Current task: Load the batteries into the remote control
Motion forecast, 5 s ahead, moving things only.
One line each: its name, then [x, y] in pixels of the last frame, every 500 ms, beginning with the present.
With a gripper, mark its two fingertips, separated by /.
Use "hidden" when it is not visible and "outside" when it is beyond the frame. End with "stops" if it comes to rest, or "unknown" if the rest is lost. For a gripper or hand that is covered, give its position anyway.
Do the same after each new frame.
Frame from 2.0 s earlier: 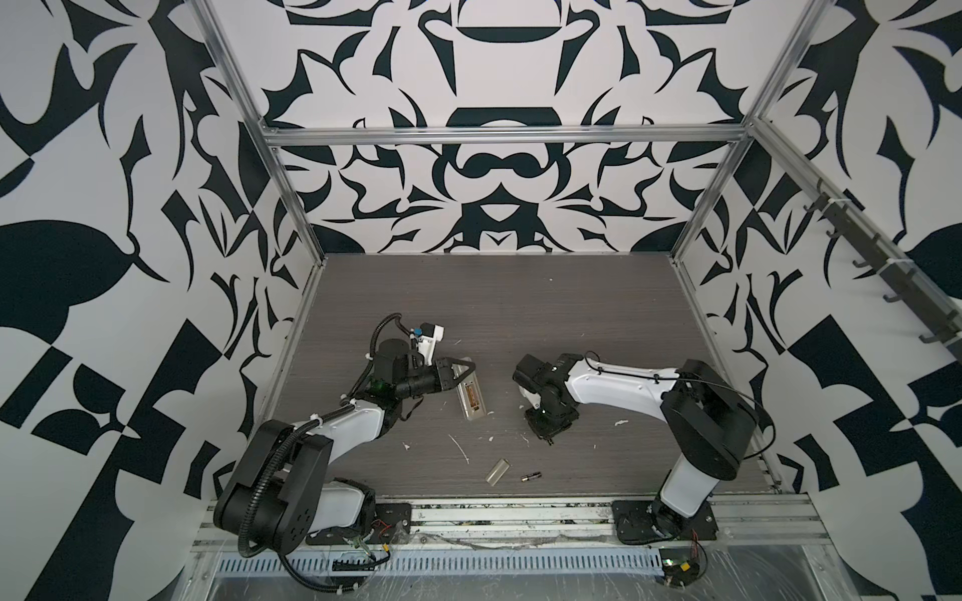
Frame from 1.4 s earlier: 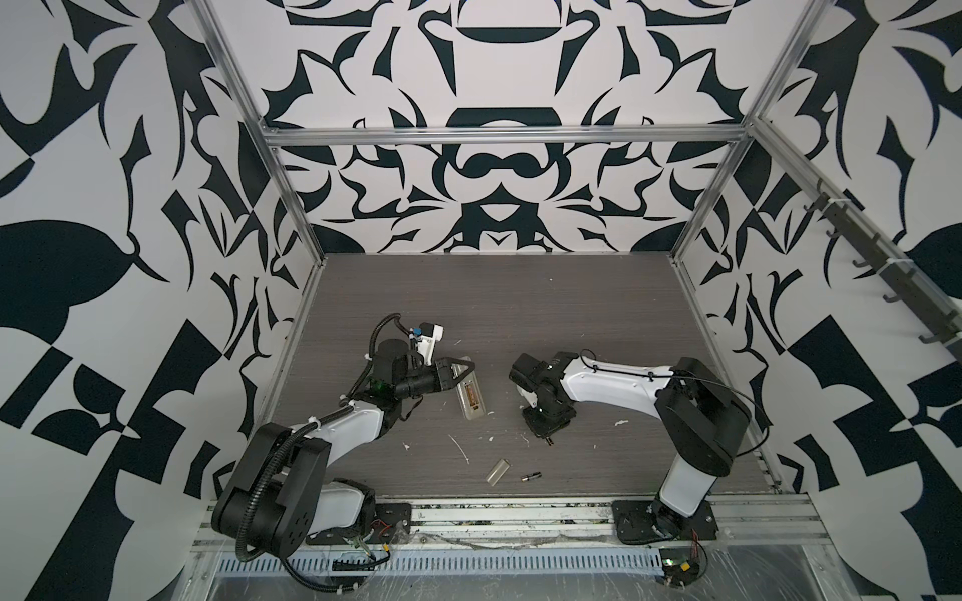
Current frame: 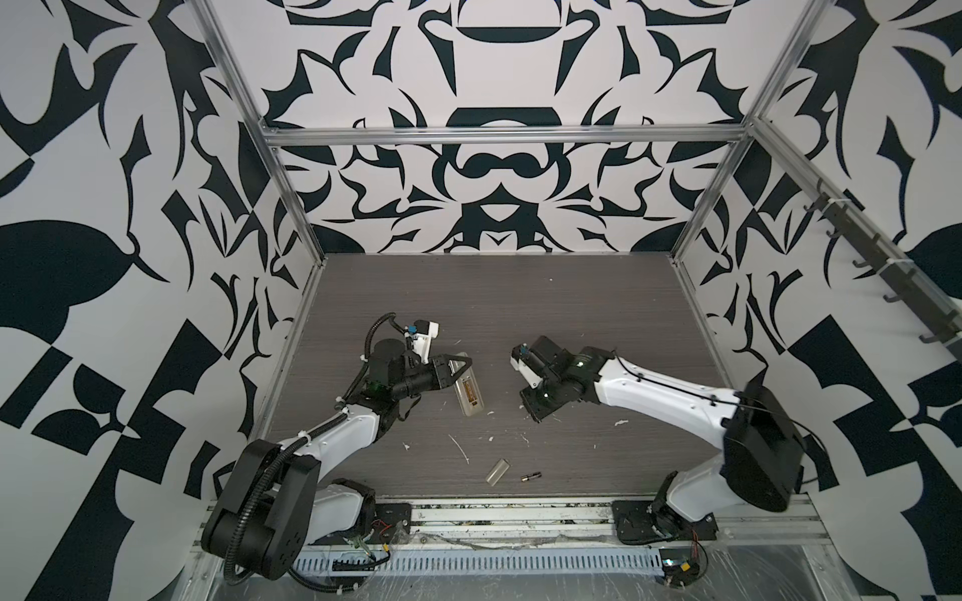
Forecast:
black and copper battery: [528, 410] [497, 385] [478, 384] [474, 383] stops
robot's right gripper: [529, 407]/[531, 406] [494, 369]/[496, 367] [473, 367]/[475, 365] [470, 370]/[472, 368] [470, 372]/[472, 370] [469, 373]/[471, 371] [469, 373]/[472, 369] [469, 375]/[475, 369] [467, 383]/[481, 367] [471, 379]/[484, 359] [486, 392]/[496, 362]

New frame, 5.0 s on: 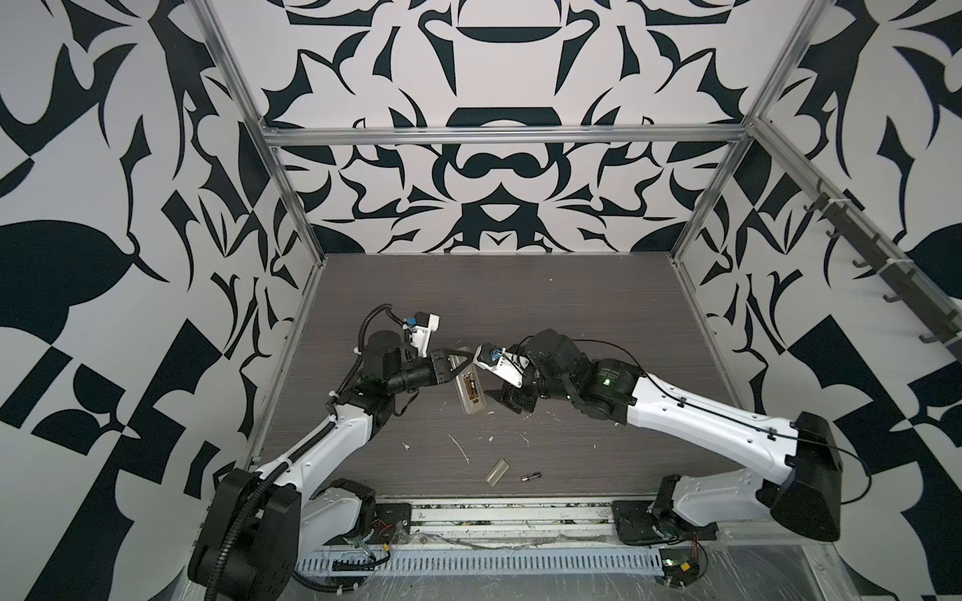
robot's right gripper: [486, 392]/[496, 362] [491, 390]/[495, 365] [480, 389]/[481, 366] [479, 390]/[478, 372] [475, 392]/[473, 376] [473, 391]/[472, 378] stops

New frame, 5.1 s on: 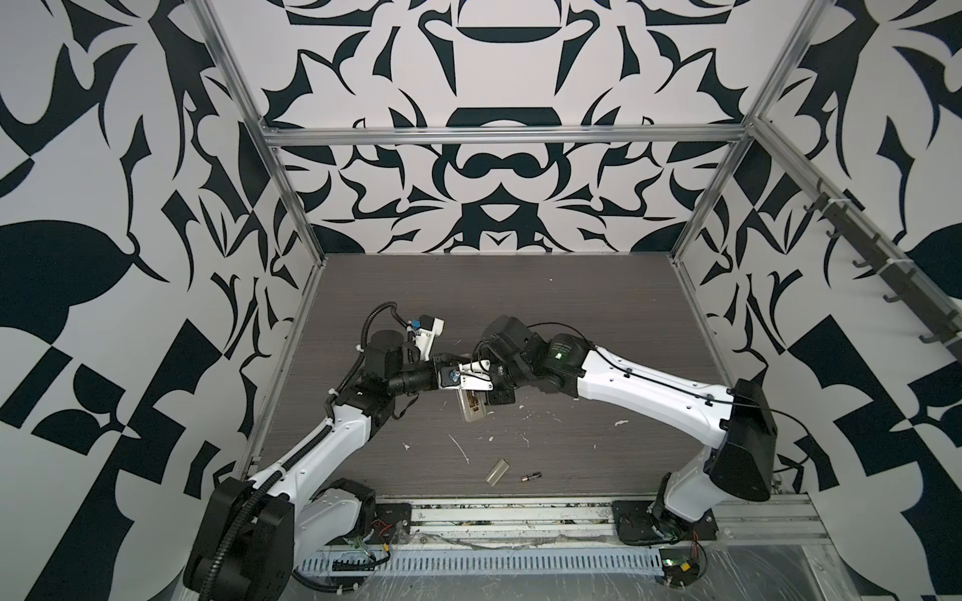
beige remote control: [471, 391] [471, 392] [469, 392] [467, 390] [460, 380] stops
black and copper battery: [473, 400] [473, 401] [472, 401] [470, 398] [464, 387] stops
robot's left gripper: [471, 365]/[475, 364] [471, 365]/[475, 364] [469, 368]/[473, 366] [469, 366]/[473, 365] [461, 355]/[464, 353] [461, 355]/[464, 353] [456, 357]/[460, 355] stops
robot's right gripper: [468, 385]/[468, 382] [467, 385]/[467, 384] [466, 388]/[466, 387] [466, 387]/[466, 386] [471, 390]/[471, 389] [474, 390]/[474, 387] [501, 410]/[507, 383] [533, 417]/[568, 402] [524, 455]/[559, 448] [520, 470]/[550, 468] [520, 478]/[545, 477]

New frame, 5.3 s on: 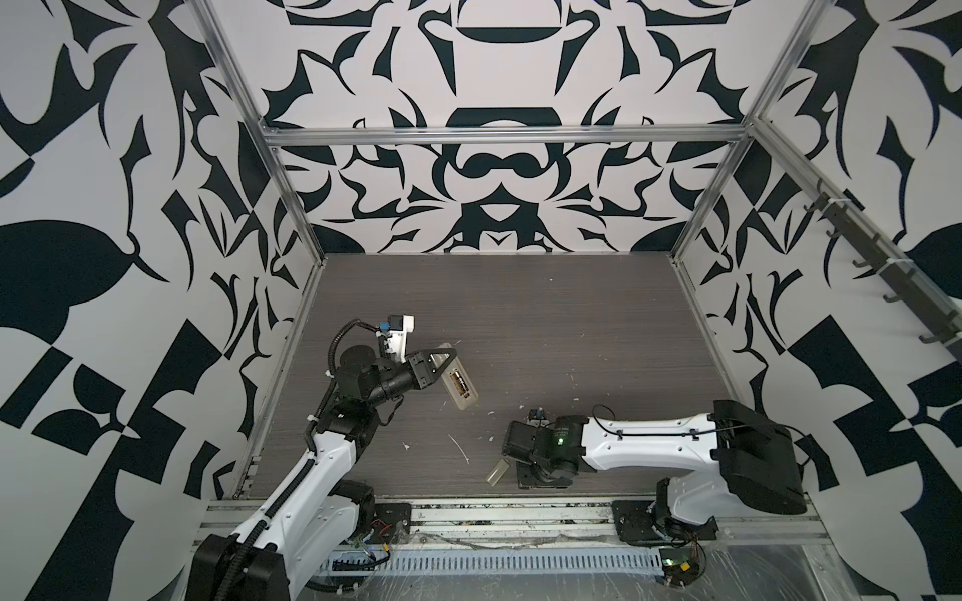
black and copper battery: [531, 476] [531, 476] [531, 476] [531, 476] [531, 476] [531, 463] [526, 434] [522, 431] [522, 434] stops
robot's right gripper: [522, 479]/[544, 479] [522, 478]/[542, 478] [524, 476]/[541, 477] [523, 474]/[540, 474] [526, 476]/[537, 475] [536, 464]/[539, 463] [528, 424]/[531, 423] [524, 428]/[533, 423] [524, 431]/[537, 425] stops

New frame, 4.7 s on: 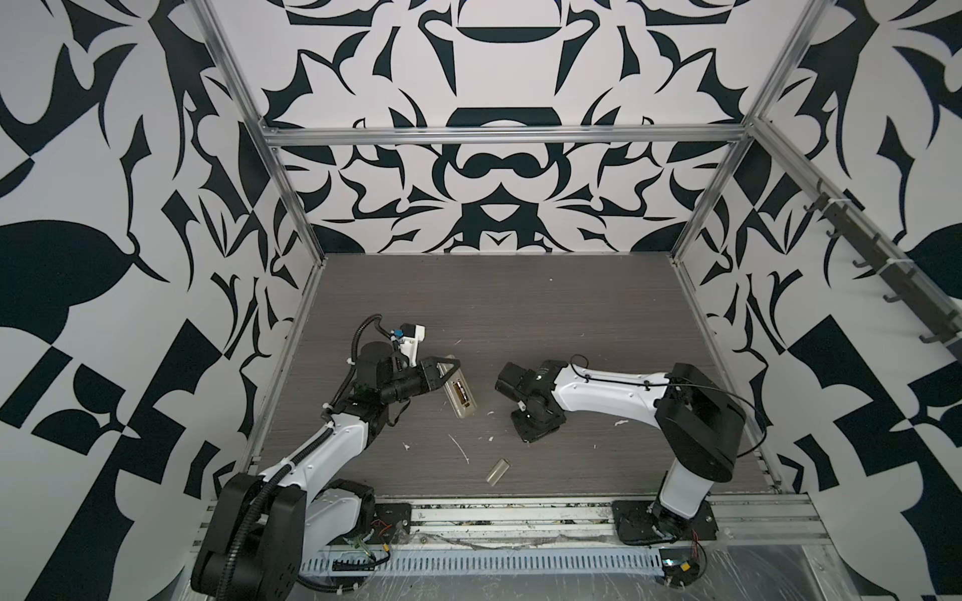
black and copper battery: [461, 395] [461, 395] [461, 395] [461, 395] [463, 394] [468, 387] [470, 383] stops
black and copper battery: [526, 439] [525, 439] [525, 440] [524, 441] [522, 440] [517, 424] [505, 407] [494, 390] [485, 385] hidden hidden
robot's left gripper: [455, 365]/[459, 364] [455, 367]/[459, 365] [455, 367]/[459, 365] [456, 367]/[460, 365] [456, 364]/[460, 363] [460, 358]/[464, 357] [462, 352]/[465, 351] stops
robot's right gripper: [529, 436]/[539, 430] [528, 434]/[536, 430] [528, 434]/[535, 430] [529, 434]/[534, 431] [525, 435]/[528, 433] [517, 411]/[520, 408] [498, 383]/[501, 380] [490, 383]/[493, 380] [487, 386]/[490, 384] stops

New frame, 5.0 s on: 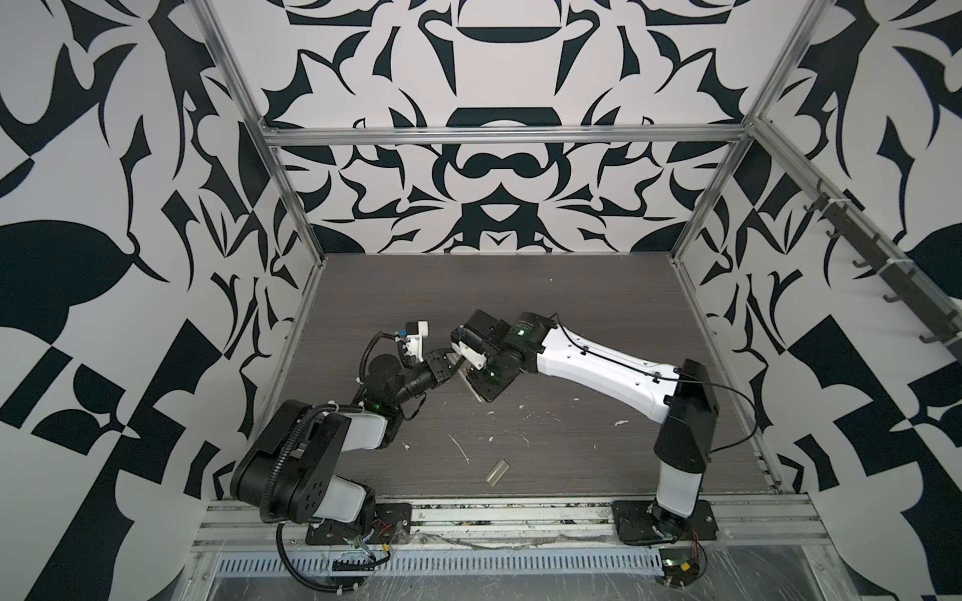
beige remote control: [471, 374] [471, 374] [471, 374] [473, 383] [479, 394] stops
black and copper battery: [475, 380] [475, 380] [475, 380] [478, 389] [484, 401] hidden hidden hidden hidden hidden hidden
robot's left gripper: [467, 352]/[469, 350] [467, 352]/[469, 350] [467, 353]/[468, 351] [472, 359]/[473, 357] [477, 365]/[478, 363] stops
robot's right gripper: [482, 388]/[485, 386] [479, 389]/[486, 383] [473, 390]/[486, 378] [476, 390]/[485, 376] [487, 424]/[489, 390] [484, 422]/[483, 396] [487, 415]/[485, 398] [488, 415]/[487, 404] stops

